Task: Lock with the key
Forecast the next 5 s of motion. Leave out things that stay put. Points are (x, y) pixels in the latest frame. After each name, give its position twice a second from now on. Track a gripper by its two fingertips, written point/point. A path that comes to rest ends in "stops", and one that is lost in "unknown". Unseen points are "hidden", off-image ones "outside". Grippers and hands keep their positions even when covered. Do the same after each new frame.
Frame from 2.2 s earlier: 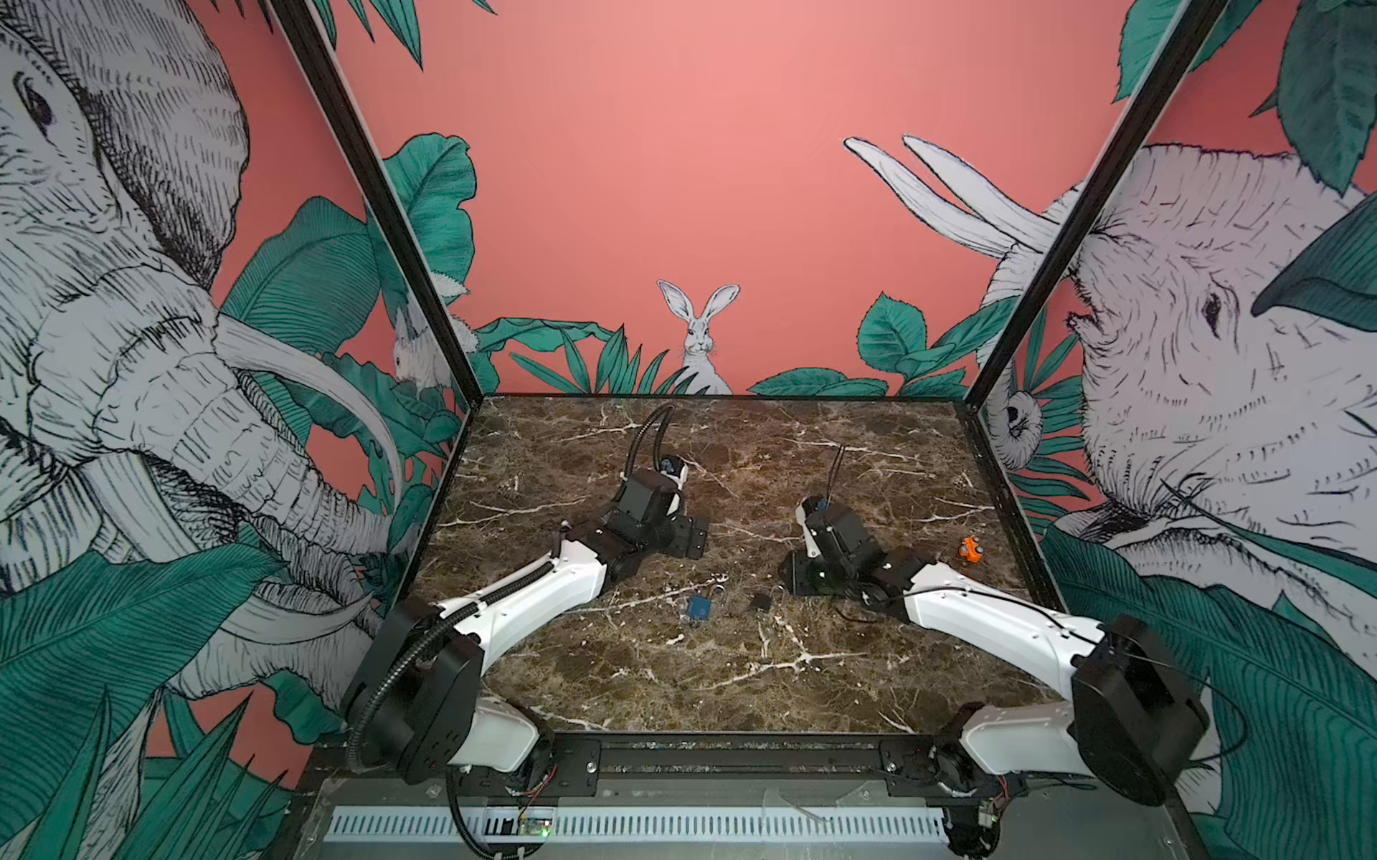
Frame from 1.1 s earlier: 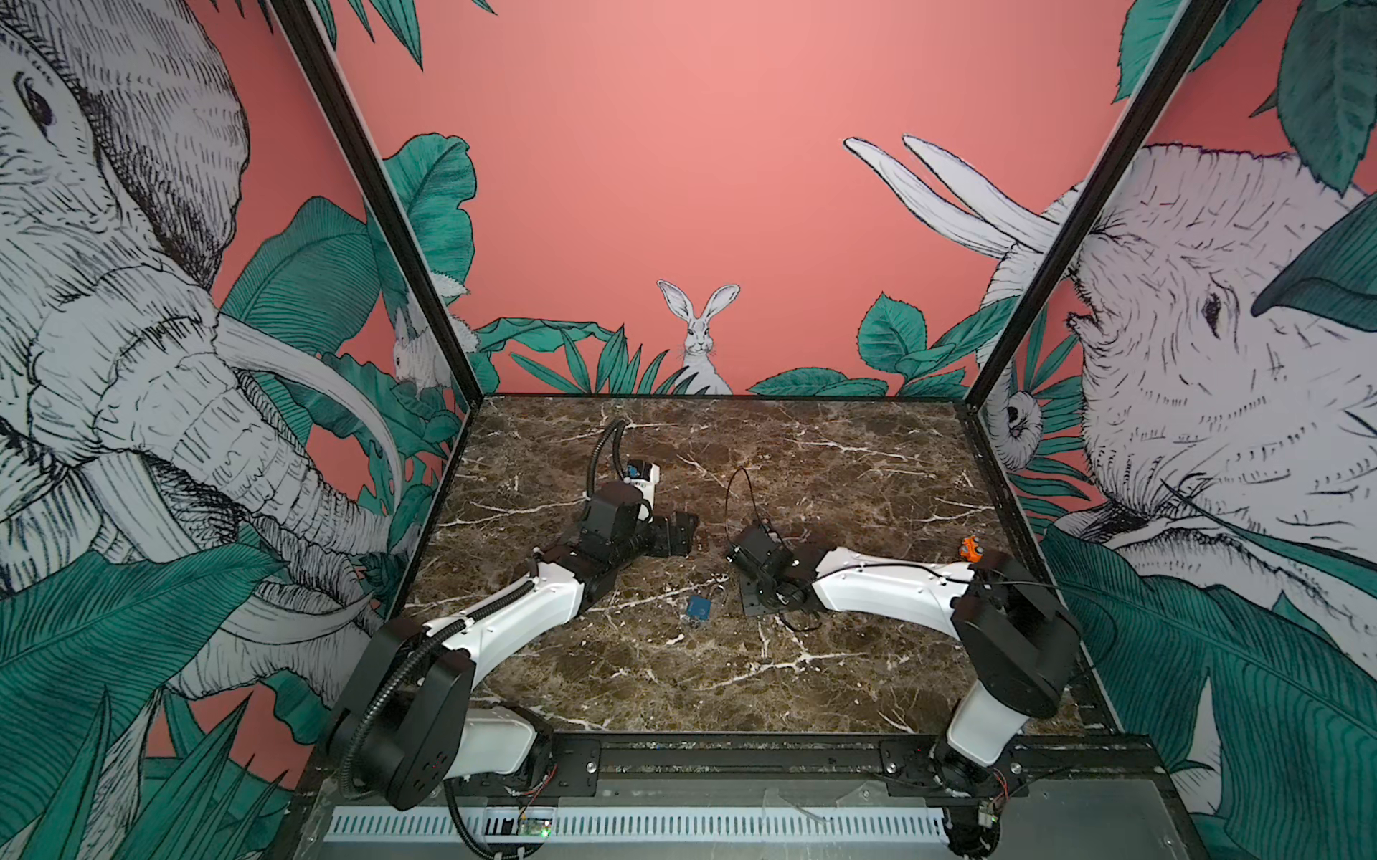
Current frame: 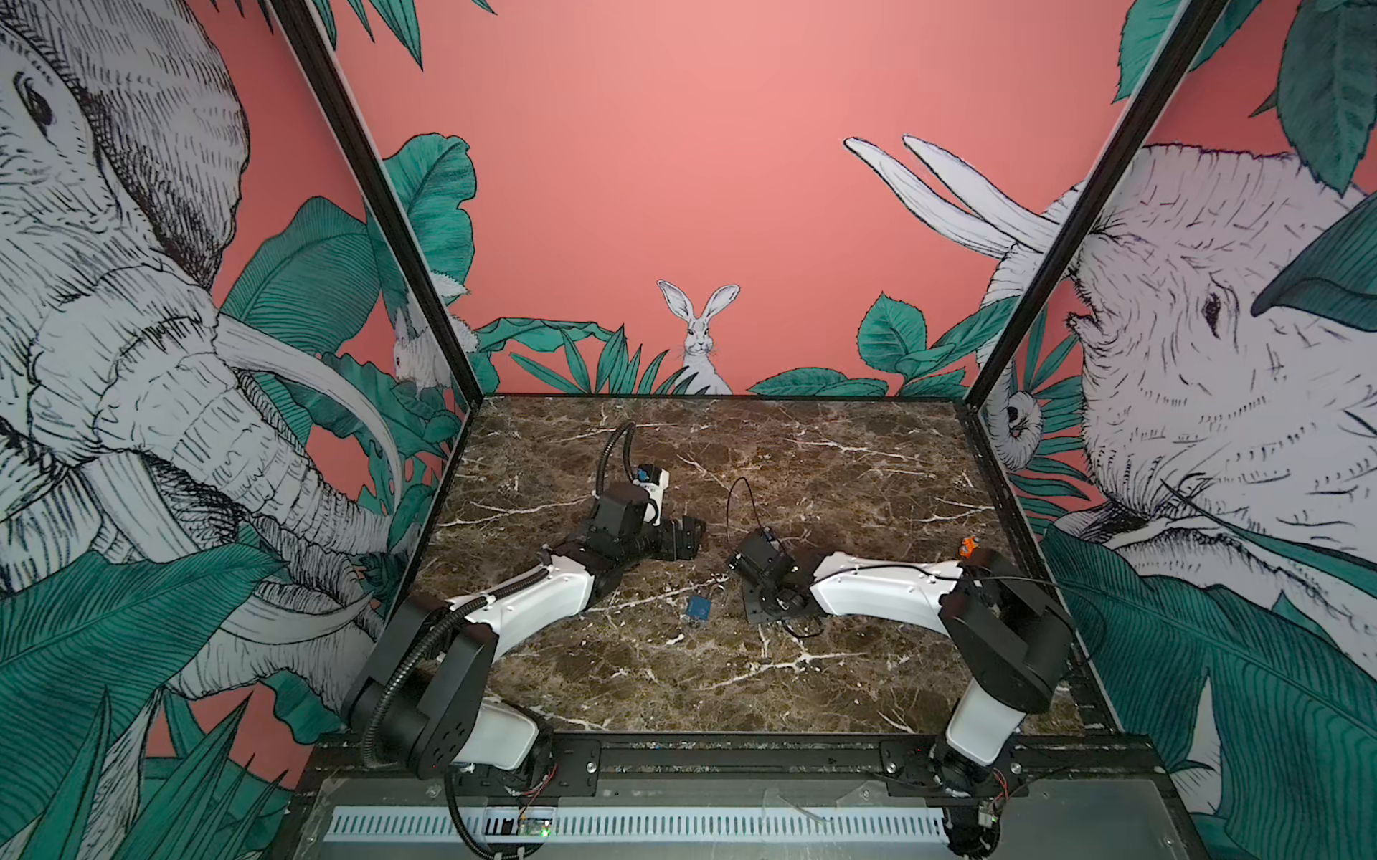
black padlock: hidden hidden hidden hidden hidden hidden (742, 531) (740, 486) (738, 472) stops
small silver key: hidden hidden hidden hidden hidden hidden (751, 544) (753, 499) (750, 483) stops
robot's left gripper: (663, 524)/(704, 526) (672, 529)/(710, 531) (690, 534)/(722, 537) (714, 546)/(738, 544) (742, 554)/(753, 553) (753, 550)/(753, 550) (751, 531)/(752, 531) (746, 468)/(746, 467) stops
robot's right gripper: (754, 603)/(770, 602) (756, 604)/(769, 602) (748, 589)/(759, 583) (743, 587)/(754, 579) (733, 581)/(743, 572) (734, 580)/(743, 571) (760, 549)/(778, 539) (772, 503)/(786, 491) (755, 491)/(765, 479) (752, 487)/(756, 482) (748, 487)/(753, 482)

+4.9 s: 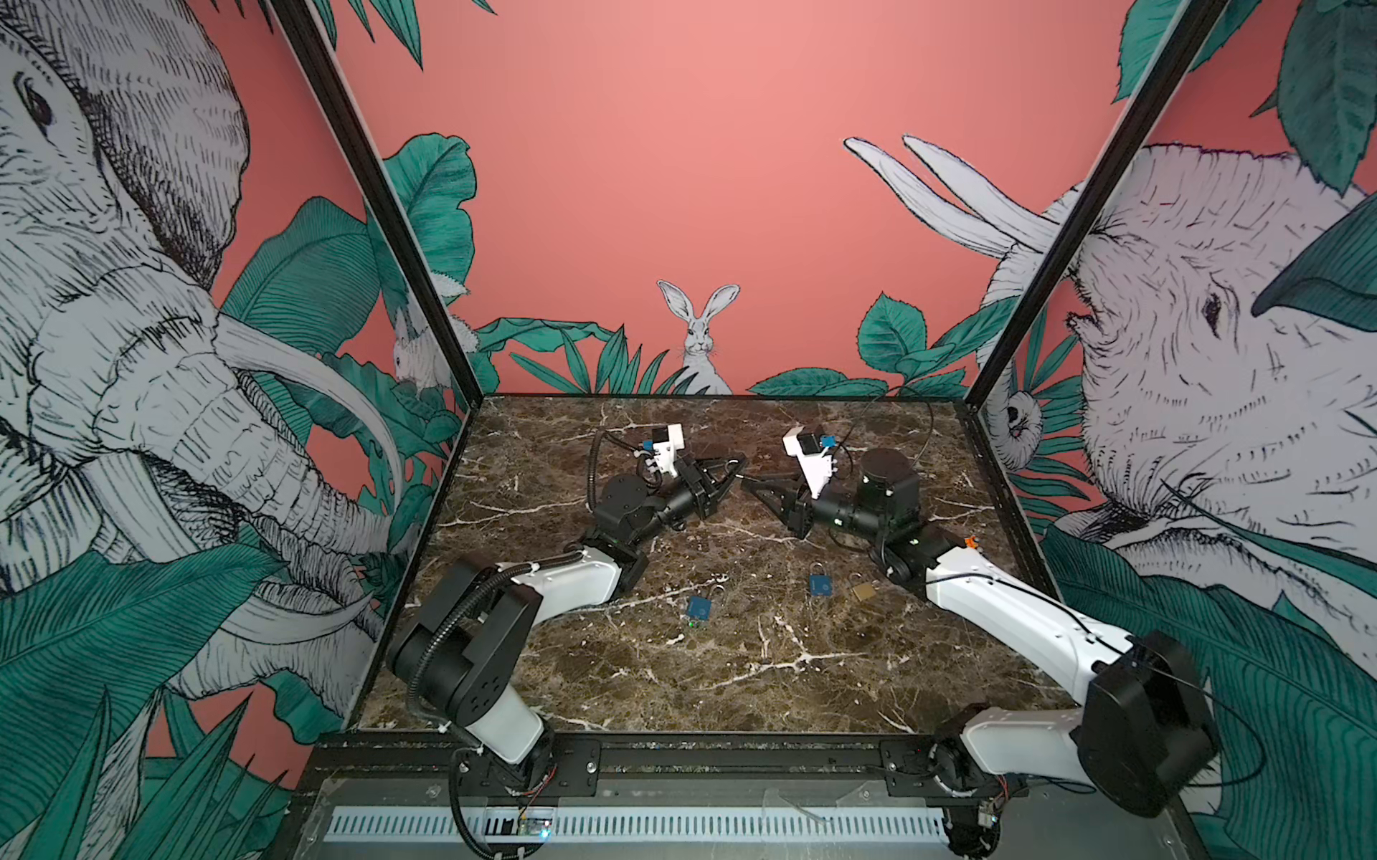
black padlock: (738, 471) (740, 467) (720, 456) (725, 457) (736, 470) (748, 483) stops
small silver key: (747, 482) (747, 482) (760, 464) (767, 488) (763, 501) (763, 499) stops
robot's left gripper: (745, 459)/(745, 458) (745, 459)/(745, 458) (698, 456)/(714, 442) (708, 456)/(729, 454) (713, 467)/(734, 469) (744, 480)/(760, 487) (750, 486)/(758, 489) stops
robot's right gripper: (748, 487)/(753, 481) (748, 487)/(750, 485) (772, 472)/(774, 472) (776, 495)/(777, 496) (771, 509)/(772, 510) (764, 506)/(765, 508) (768, 495)/(769, 497) stops

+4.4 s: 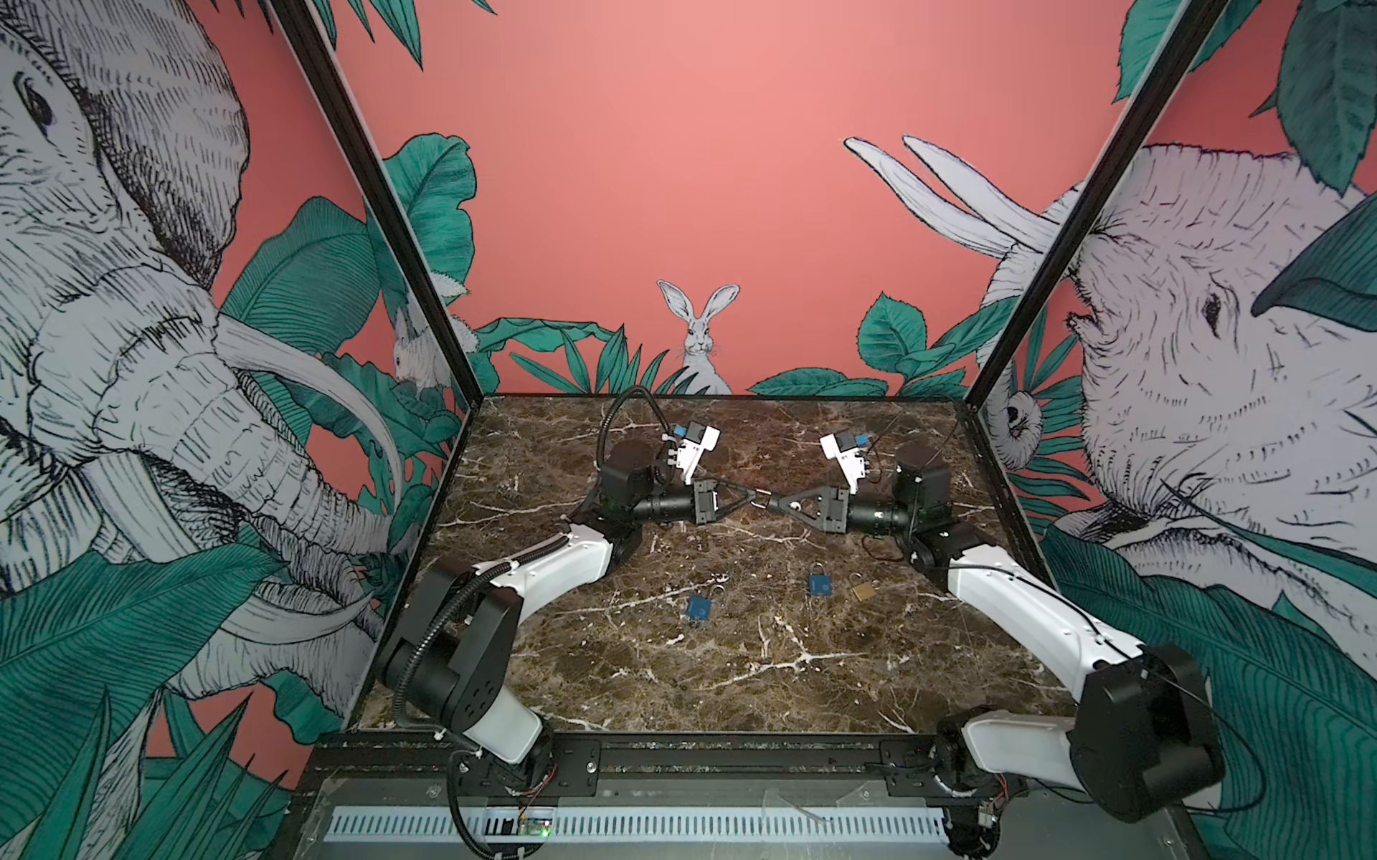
black padlock: (755, 497) (753, 493) (752, 489) (750, 488) (758, 498) (766, 508) (770, 514) stops
small silver key: (775, 501) (773, 496) (771, 490) (769, 491) (771, 505) (773, 518) (776, 527) (786, 522) (794, 518) stops
robot's left gripper: (756, 497)/(756, 497) (755, 495)/(756, 495) (757, 490)/(758, 490) (754, 485)/(755, 485) (751, 487)/(752, 487) (759, 503)/(773, 511) (766, 502)/(776, 512) (768, 510)/(776, 517) (782, 519)/(784, 521) stops

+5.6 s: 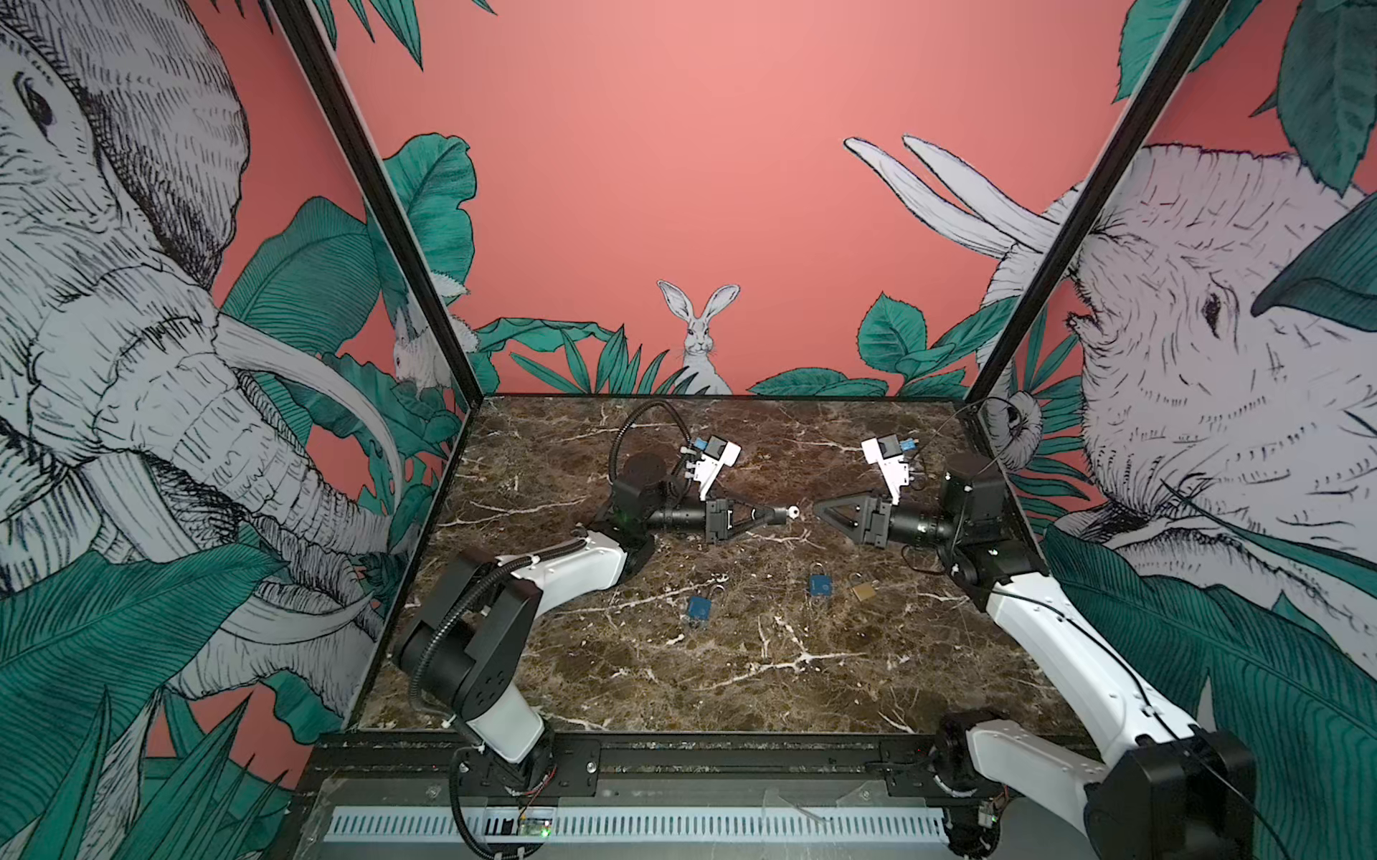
black padlock: (772, 514) (772, 514) (772, 514) (772, 514) (772, 514) (769, 514) (765, 514) (757, 531) (750, 554) (750, 565) (751, 567)
robot's left gripper: (771, 513)/(772, 515) (771, 513)/(772, 515) (772, 512)/(773, 513) (772, 511)/(773, 513) (772, 512)/(773, 514) (765, 506)/(766, 508) (753, 509)/(755, 510) (745, 527)/(748, 528) (739, 538)/(743, 540) (762, 585)/(765, 588) (761, 591)/(763, 594)
robot's right gripper: (814, 509)/(817, 506) (801, 515)/(803, 513) (791, 513)/(792, 513) (790, 513)/(790, 513) (793, 516)/(793, 516) (804, 513)/(804, 513) (814, 518)/(814, 518) (799, 557)/(799, 557) (795, 563)/(795, 563) (791, 570)/(791, 570) (782, 576)/(782, 576)

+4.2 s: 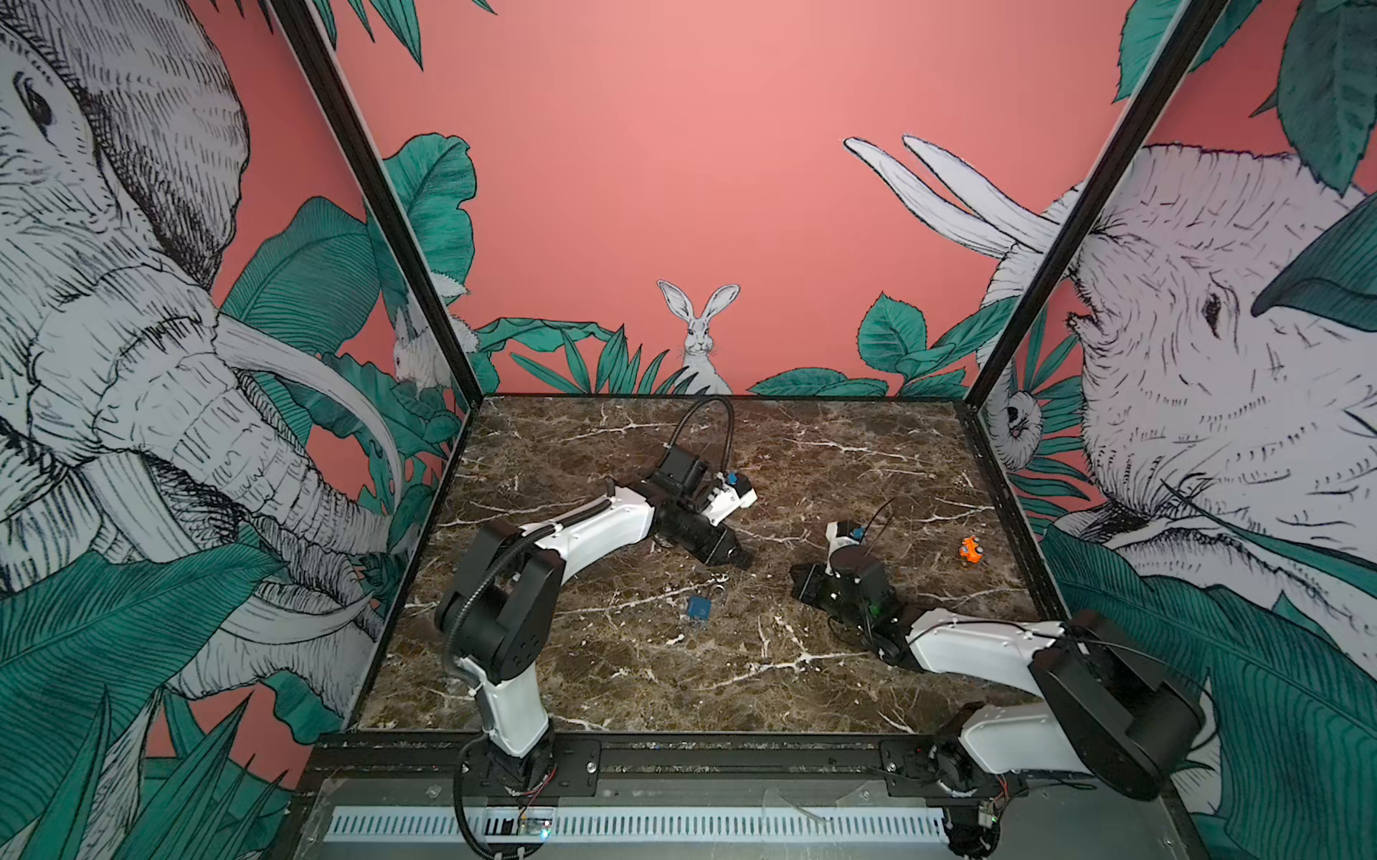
robot's left gripper: (743, 558)/(746, 561) (764, 588)/(767, 591) (761, 588)/(763, 591) (758, 581)/(762, 586) (751, 552)/(765, 572) (729, 514)/(760, 550) (634, 512)/(680, 520) (623, 520)/(671, 526) (621, 526)/(669, 533) (612, 534)/(660, 539) (607, 544)/(652, 545)
robot's right gripper: (791, 568)/(791, 568) (787, 571)/(787, 571) (780, 577)/(780, 577) (775, 575)/(786, 582) (772, 565)/(786, 572) (764, 552)/(779, 556) (718, 570)/(734, 569) (697, 583)/(717, 580) (688, 593)/(714, 588) (676, 596)/(703, 589) (688, 600)/(714, 591)

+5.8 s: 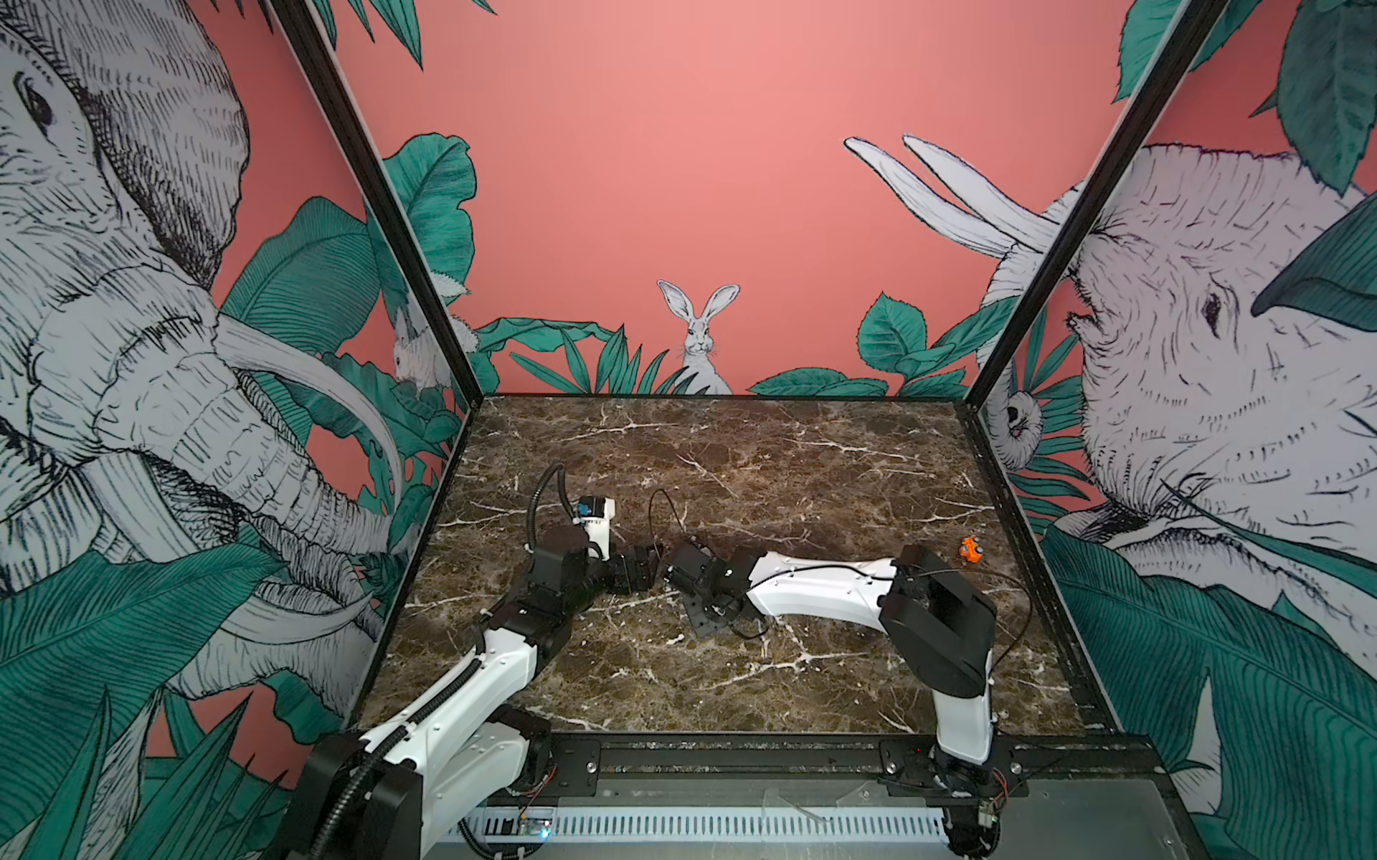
blue padlock: hidden hidden hidden (707, 581) (704, 574) (706, 574) (709, 554) (713, 534) (716, 514) (719, 507) (721, 501)
robot's left gripper: (618, 547)/(661, 548) (627, 550)/(667, 551) (637, 560)/(674, 559) (675, 558)/(702, 552) (709, 550)/(722, 547) (722, 548)/(722, 548) (724, 541)/(725, 541) (718, 497)/(718, 496) (716, 491)/(717, 490) (721, 492)/(722, 491) (724, 479)/(724, 479)
robot's right gripper: (699, 613)/(721, 604) (706, 614)/(721, 607) (718, 612)/(731, 602) (704, 586)/(715, 574) (706, 583)/(717, 570) (709, 582)/(720, 569) (723, 561)/(745, 542) (751, 527)/(772, 513) (753, 534)/(776, 521) (748, 527)/(763, 515) (735, 510)/(747, 497)

